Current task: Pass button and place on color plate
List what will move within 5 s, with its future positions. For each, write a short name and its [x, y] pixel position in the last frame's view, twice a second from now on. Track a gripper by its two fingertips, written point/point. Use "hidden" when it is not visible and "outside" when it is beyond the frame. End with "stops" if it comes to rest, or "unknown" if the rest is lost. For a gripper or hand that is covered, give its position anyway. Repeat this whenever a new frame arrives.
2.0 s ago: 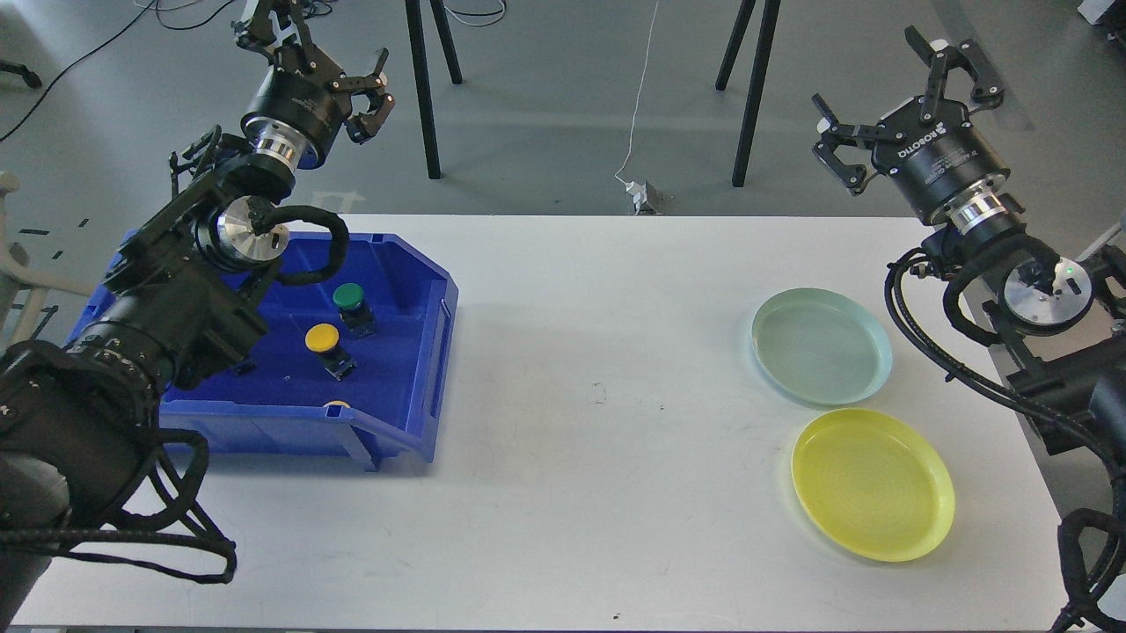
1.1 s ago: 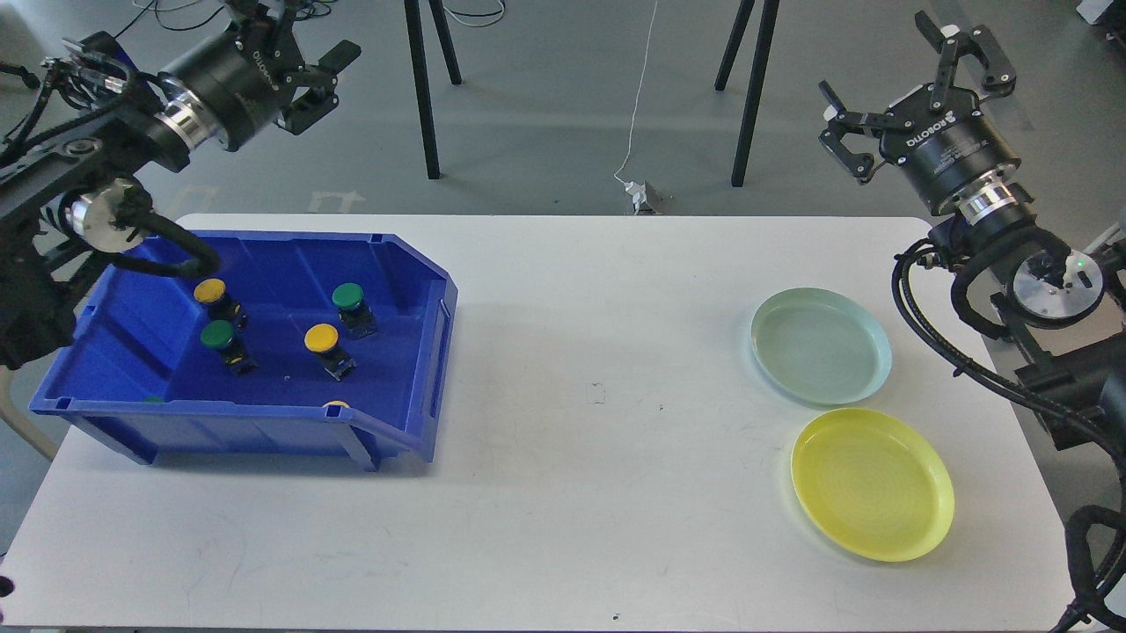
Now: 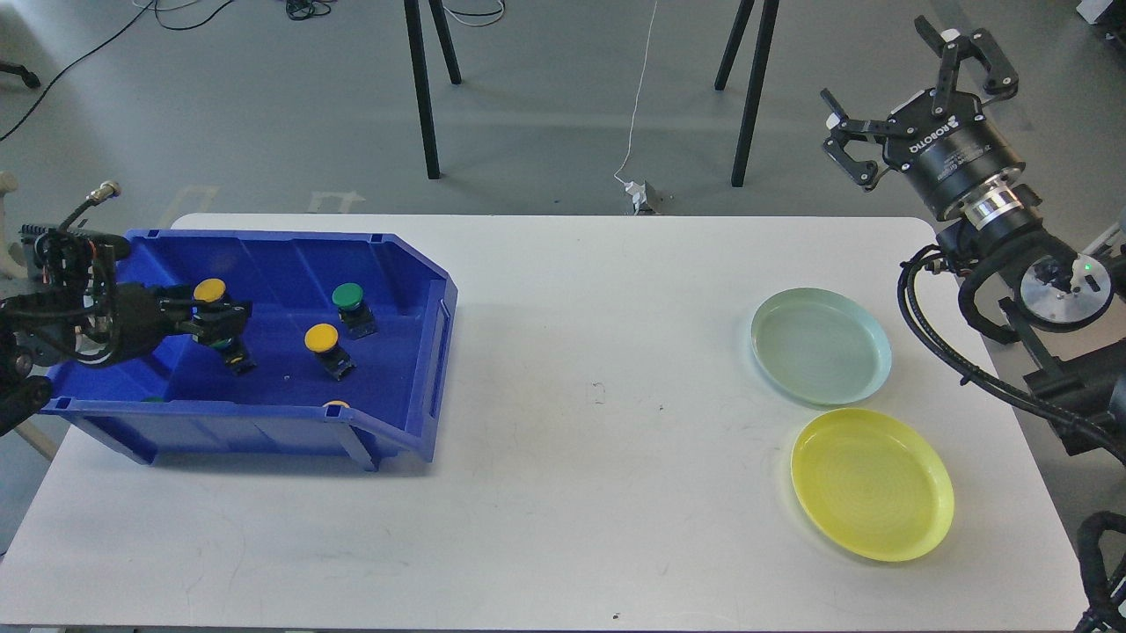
green push button: [227, 348] [227, 348] [229, 347] [232, 344] [237, 328] [342, 208] [455, 83] [548, 48] [628, 102] [640, 107] [651, 123]
robot's left gripper: [236, 315]/[179, 303] [236, 342]/[180, 331] [237, 342]/[189, 334] [229, 338]/[203, 334] [235, 323]/[216, 319] [145, 226]/[123, 220] [369, 30]/[355, 34] [533, 54]/[521, 63] [607, 94]/[595, 102] [622, 94]/[609, 103] [625, 95]/[606, 107]
robot's right gripper: [915, 15]/[827, 82] [915, 14]/[827, 81] [918, 12]/[830, 79] [923, 10]/[835, 78] [925, 7]/[836, 76] outside/[849, 70] outside/[839, 65] [824, 53]/[761, 133] [721, 78]/[672, 153] [654, 91]/[628, 138] [638, 106]/[631, 119]

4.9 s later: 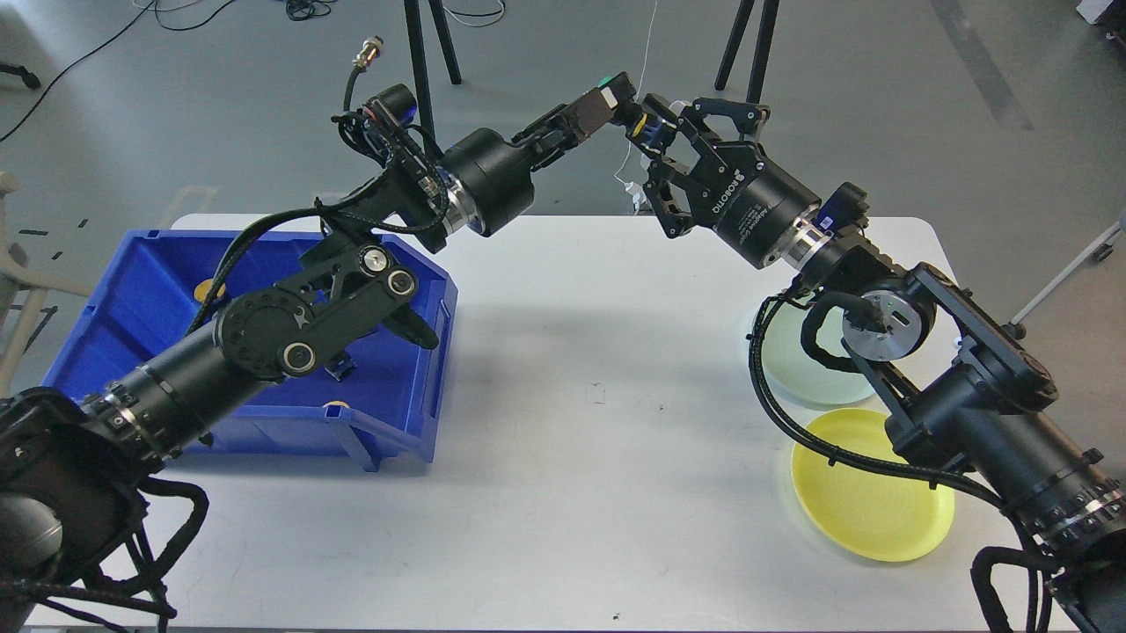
green push button: [640, 116] [728, 174] [817, 232] [855, 304] [833, 326] [813, 338] stops
robot's left gripper: [623, 95]/[608, 105] [625, 80]/[587, 108] outside/[543, 45] outside/[498, 21] outside outside outside/[342, 42] [375, 198]/[320, 184] [358, 328]/[314, 292] [347, 349]/[305, 318] [330, 351]/[302, 331]
robot's right gripper: [638, 106]/[631, 118] [646, 105]/[638, 118] [813, 189]/[807, 202] [882, 324]/[880, 336] [856, 314]/[846, 354] [869, 287]/[851, 349] [1007, 84]/[934, 152] [1034, 15]/[937, 80] [1009, 21]/[915, 85] [1004, 22]/[911, 86] [998, 24]/[905, 87]

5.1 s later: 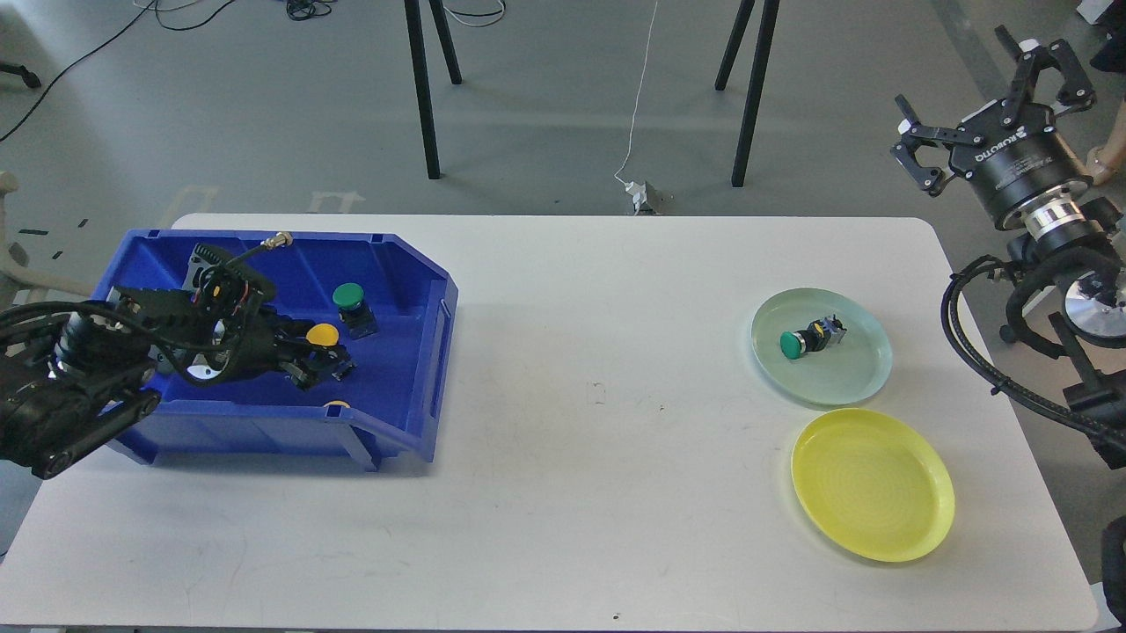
yellow push button: [329, 352] [316, 317] [293, 210] [482, 53] [595, 91] [606, 98] [607, 101] [611, 108] [645, 121] [807, 222] [894, 419]
robot's left gripper: [329, 350]/[304, 333] [338, 339]/[321, 326] [260, 209]/[238, 194] [480, 48]/[461, 47] [580, 100]/[562, 100] [589, 100]/[570, 100] [591, 99]/[572, 98] [594, 101]/[574, 100] [605, 95]/[554, 94] outside/[478, 3] outside/[412, 9]
robot's right gripper: [997, 24]/[904, 88] [997, 24]/[904, 88] [1001, 20]/[908, 85] [847, 35]/[776, 114] [712, 69]/[663, 148] [661, 67]/[624, 137] [611, 83]/[591, 128] [614, 95]/[606, 112] [622, 88]/[614, 105] [807, 193]/[801, 209] [897, 398]/[895, 412]

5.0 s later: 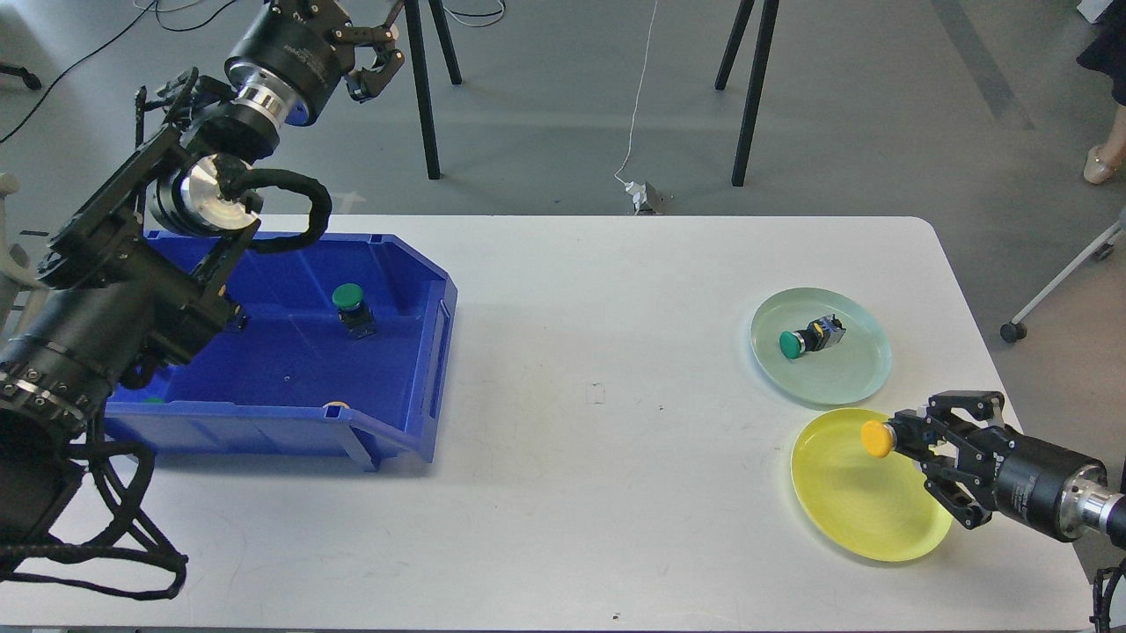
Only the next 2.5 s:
yellow push button: [901, 436] [894, 476] [867, 468] stops
robot's left gripper: outside/[408, 10] outside/[399, 9] outside/[393, 6] outside outside/[351, 19] outside/[327, 13]
robot's right gripper: [896, 409]/[894, 423] [889, 457]/[888, 483] [888, 451]/[886, 503] [1032, 206]/[982, 283] outside/[933, 54] outside

